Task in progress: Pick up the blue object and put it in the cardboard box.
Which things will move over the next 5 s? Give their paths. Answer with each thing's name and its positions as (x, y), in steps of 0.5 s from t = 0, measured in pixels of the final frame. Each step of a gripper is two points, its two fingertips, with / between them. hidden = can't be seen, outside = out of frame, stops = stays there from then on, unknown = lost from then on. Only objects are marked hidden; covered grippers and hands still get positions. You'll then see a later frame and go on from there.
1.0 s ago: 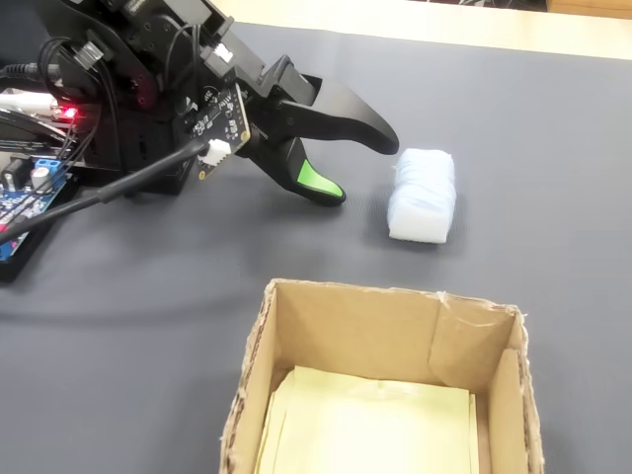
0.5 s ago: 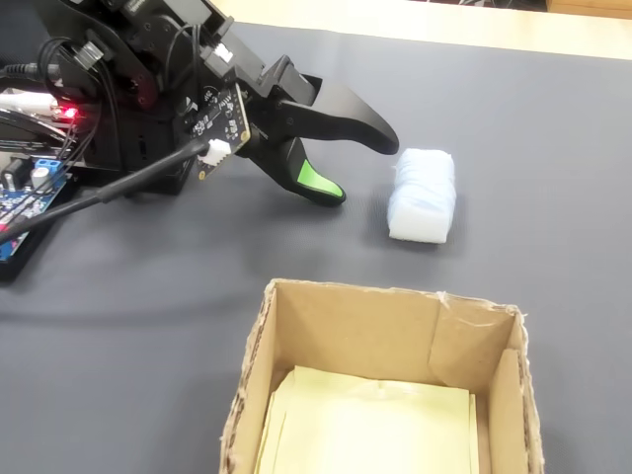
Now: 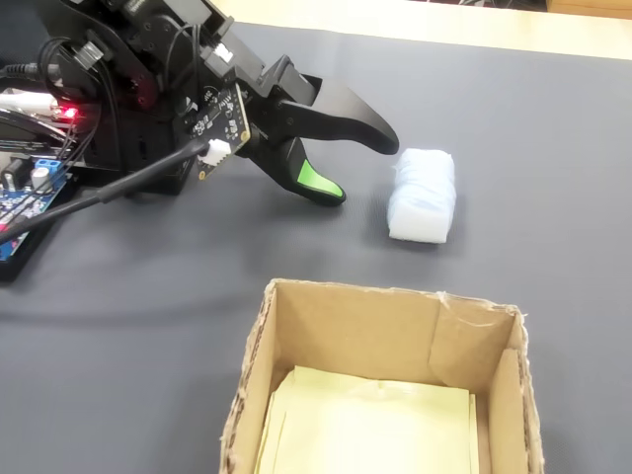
light blue foam block: (422, 196) (422, 196) (422, 196) (422, 196) (422, 196) (422, 196) (422, 196) (422, 196) (427, 200) (426, 182) (423, 160)
gripper: (378, 164)/(339, 191) (378, 164)/(339, 191) (378, 164)/(339, 191) (378, 164)/(339, 191) (378, 164)/(339, 191) (380, 162)/(341, 190) (418, 126)/(373, 154) (456, 141)/(402, 159) (447, 187)/(406, 194) (462, 182)/(426, 196) (458, 137)/(427, 164)

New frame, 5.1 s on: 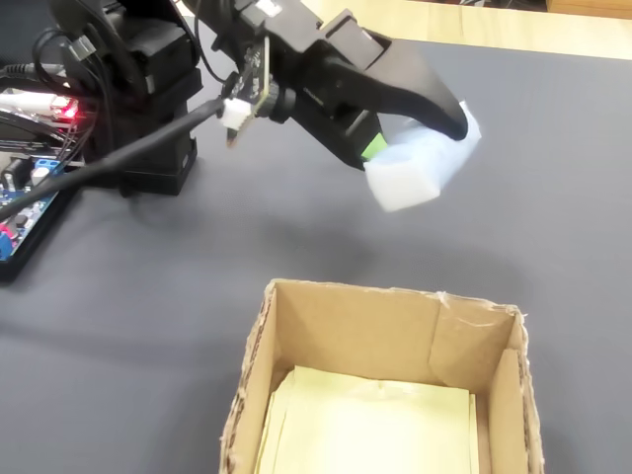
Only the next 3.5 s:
light blue foam block: (423, 155) (404, 203) (383, 351) (413, 468) stops
gripper: (459, 134)/(429, 161) (462, 168)/(443, 196) (384, 307)/(371, 311) (451, 222)/(421, 250) (487, 74)/(445, 130) (410, 136)/(373, 172) (378, 163)/(339, 191) (378, 163)/(339, 191)

